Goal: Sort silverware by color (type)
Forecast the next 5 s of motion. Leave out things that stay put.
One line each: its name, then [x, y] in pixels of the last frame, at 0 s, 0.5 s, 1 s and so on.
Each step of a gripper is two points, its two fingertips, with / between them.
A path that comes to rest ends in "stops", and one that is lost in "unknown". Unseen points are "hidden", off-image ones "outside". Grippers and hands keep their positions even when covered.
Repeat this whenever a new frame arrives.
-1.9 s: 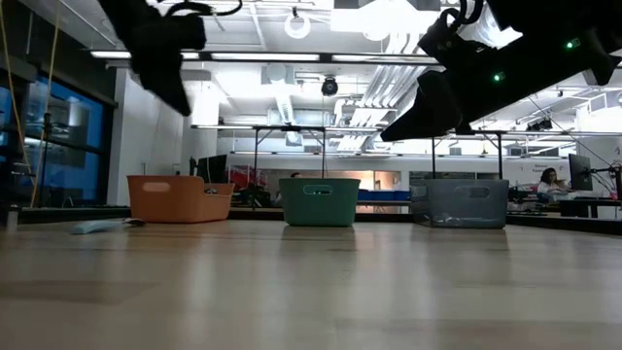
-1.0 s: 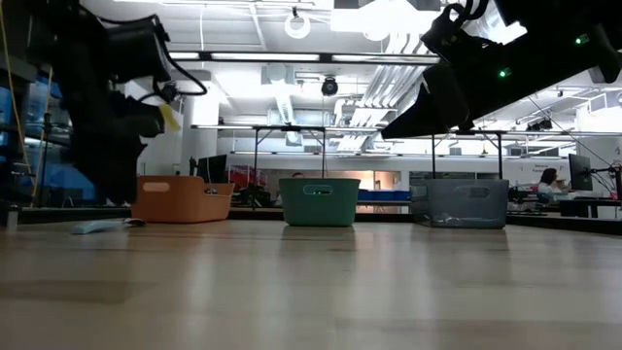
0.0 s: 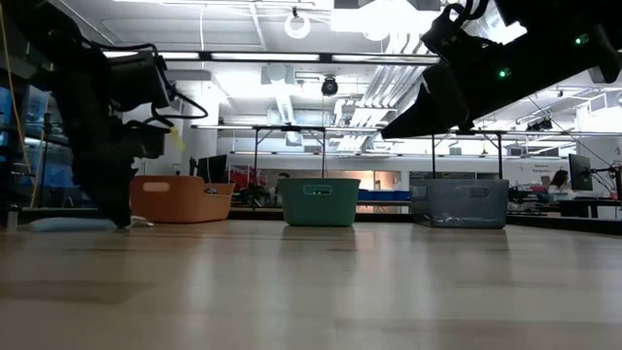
spoon with grey handle: [89, 225] [115, 207] [179, 153] [218, 105] [246, 93] [264, 86] [274, 83] hidden hidden hidden hidden
robot's left gripper: [122, 227]/[124, 227] [155, 210]/[155, 210] [209, 137]/[209, 137] [236, 85]/[236, 85] [262, 69]/[262, 69] [270, 61]/[270, 61] [260, 96]/[259, 90] [252, 111]/[250, 104] [251, 122]/[250, 116] stops
robot's right gripper: [383, 134]/[383, 134] [381, 133]/[381, 133] [376, 156]/[376, 156] [324, 135]/[325, 137] [254, 82]/[261, 98] [243, 90]/[243, 91] [274, 92]/[275, 93] [405, 121]/[406, 121] [446, 178]/[447, 178] [452, 204]/[454, 203] [431, 167]/[435, 166]

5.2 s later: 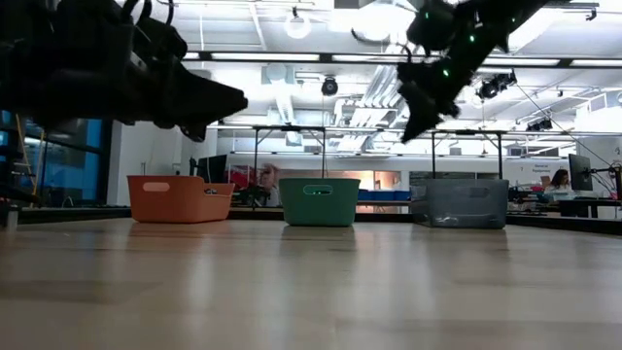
robot's left gripper: [247, 104]/[244, 99] [201, 152]/[200, 152] [45, 162]/[26, 154] outside outside [36, 221]/[35, 221] [229, 138]/[229, 138] [265, 115]/[265, 115] [290, 142]/[290, 142] [291, 166]/[291, 166] [318, 157]/[318, 157]
robot's right gripper: [405, 144]/[405, 144] [368, 114]/[368, 114] [373, 110]/[373, 110] [373, 109]/[373, 109] [373, 111]/[373, 111] [374, 112]/[374, 112] [374, 113]/[374, 113] [374, 113]/[374, 113] [376, 119]/[376, 119] stops

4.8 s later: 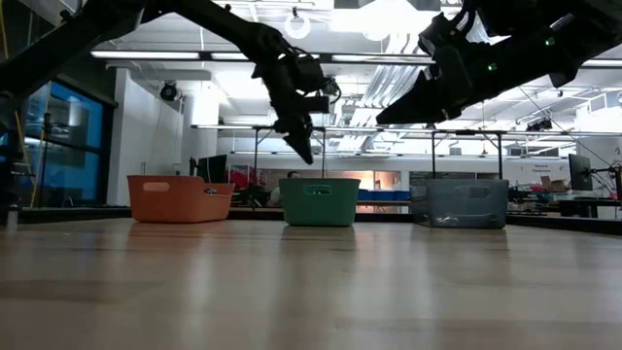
robot's left gripper: [309, 162]/[308, 162] [332, 154]/[332, 154] [335, 131]/[335, 131] [275, 108]/[275, 108] [207, 105]/[207, 105] [181, 104]/[181, 104] [169, 102]/[169, 102] [167, 87]/[167, 87] [171, 103]/[171, 103] stops
robot's right gripper: [376, 119]/[376, 119] [382, 129]/[382, 129] [404, 143]/[404, 143] [431, 135]/[431, 135] [440, 124]/[440, 124] [438, 117]/[438, 117] [439, 103]/[439, 103] [447, 93]/[447, 93] [465, 99]/[465, 99] [471, 104]/[471, 104] [472, 118]/[472, 118]

